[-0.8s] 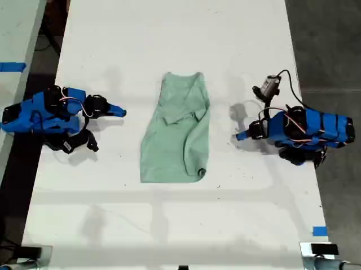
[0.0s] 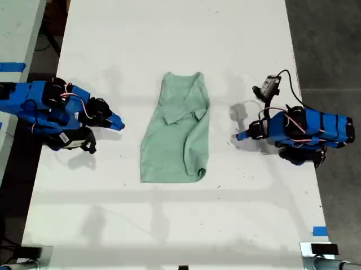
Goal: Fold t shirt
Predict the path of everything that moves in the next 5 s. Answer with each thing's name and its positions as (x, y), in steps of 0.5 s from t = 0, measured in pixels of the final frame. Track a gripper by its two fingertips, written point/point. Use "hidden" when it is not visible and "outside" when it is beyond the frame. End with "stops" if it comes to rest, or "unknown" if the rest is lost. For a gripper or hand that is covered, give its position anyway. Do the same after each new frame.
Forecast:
robot's left gripper: (123, 127)/(123, 127) (140, 143)/(150, 141) (145, 149)/(146, 149) (142, 143)/(142, 143) (169, 137)/(169, 137) (180, 141)/(188, 141) (171, 135)/(179, 135) (125, 110)/(126, 110) (124, 117)/(124, 117) stops

